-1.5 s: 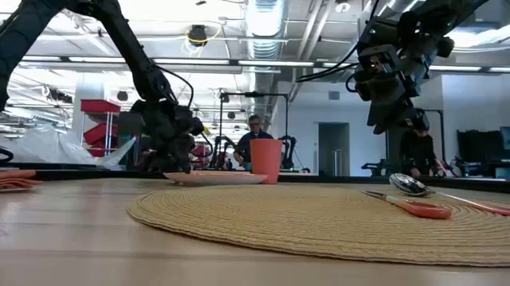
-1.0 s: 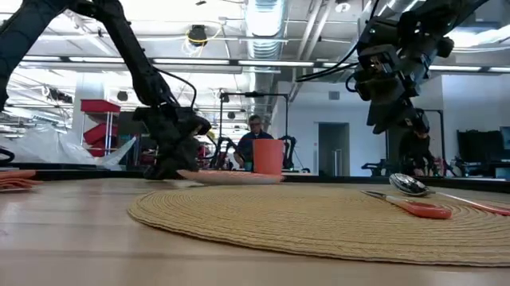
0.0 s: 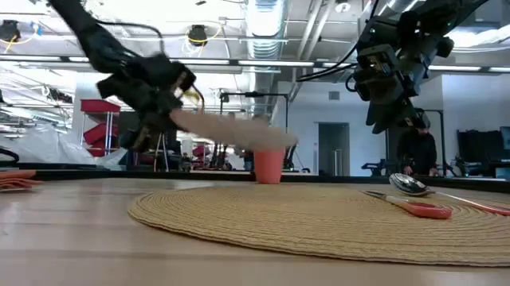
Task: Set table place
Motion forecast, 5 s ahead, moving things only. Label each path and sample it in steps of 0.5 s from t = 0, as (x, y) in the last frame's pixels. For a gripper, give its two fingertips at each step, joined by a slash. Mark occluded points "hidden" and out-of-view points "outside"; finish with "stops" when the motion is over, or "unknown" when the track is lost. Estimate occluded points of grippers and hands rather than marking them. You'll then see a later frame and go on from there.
white plate with orange pattern: (234, 130) (251, 136) (268, 142) (284, 149) (285, 150) (285, 152) (285, 156) (282, 168) (280, 181) (278, 188) (278, 188)
left gripper: (182, 128)/(187, 122) (191, 136)/(195, 129) (199, 144)/(203, 136) (208, 153)/(211, 143) (207, 153)/(210, 144) (206, 154)/(209, 145) (204, 157)/(209, 146) (198, 165)/(213, 148) (192, 173)/(216, 150) (162, 175)/(186, 150) (76, 161)/(99, 148)

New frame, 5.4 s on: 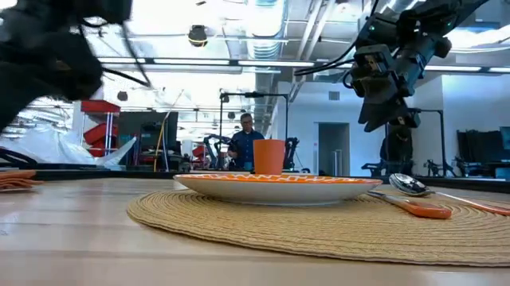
orange cup: (269, 160) (269, 160) (269, 160) (269, 160) (269, 160) (269, 160) (269, 160) (269, 160) (274, 160) (282, 158) (291, 157)
folded orange napkin: (14, 180) (14, 180) (25, 183) (57, 190) (81, 195) stops
left gripper: (0, 143)/(12, 127) (0, 163)/(0, 155) (9, 181)/(14, 179) (65, 185)/(78, 183) (130, 186)/(142, 184) (137, 172)/(147, 170) (166, 141)/(175, 141) (180, 131)/(189, 128) (177, 137)/(186, 129) (177, 141)/(184, 132) (176, 146)/(181, 134)
right gripper: (359, 122)/(366, 132) (359, 122)/(365, 131) (359, 122)/(366, 131) (359, 122)/(366, 131) (359, 122)/(366, 131) (359, 122)/(365, 131) (328, 115)/(334, 122) (290, 115)/(299, 120) (284, 124)/(294, 129) (295, 134)/(303, 137) (306, 145)/(312, 145)

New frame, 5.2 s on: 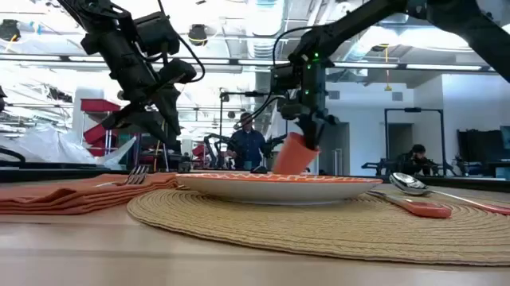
orange cup: (294, 156) (337, 138) (355, 141) (367, 149) (379, 157) stops
left gripper: (176, 148)/(180, 135) (176, 148)/(180, 136) (176, 149)/(180, 136) (177, 149)/(180, 136) (177, 149)/(180, 137) (193, 97)/(197, 90) (204, 67)/(208, 65) (199, 79)/(203, 76) (187, 75)/(191, 72) (181, 77)/(185, 74) (182, 86)/(186, 83)
right gripper: (310, 149)/(316, 148) (343, 119)/(348, 120) (356, 120)/(361, 121) (363, 129)/(369, 130) (371, 137)/(377, 138) (362, 102)/(366, 97) (361, 79)/(364, 68) (379, 87)/(384, 74) (400, 90)/(405, 78) (399, 87)/(405, 76) (396, 86)/(402, 75)

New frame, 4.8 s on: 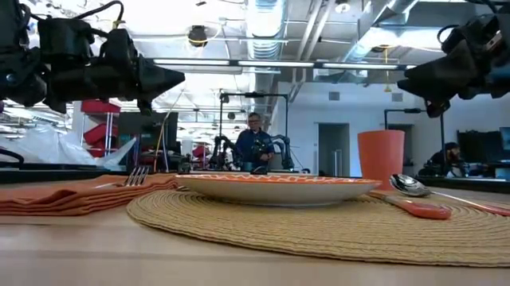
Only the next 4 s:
left gripper: (182, 79)/(186, 75) (182, 98)/(186, 95) (149, 147)/(153, 143) (131, 78)/(135, 76) (119, 56)/(123, 54) stops

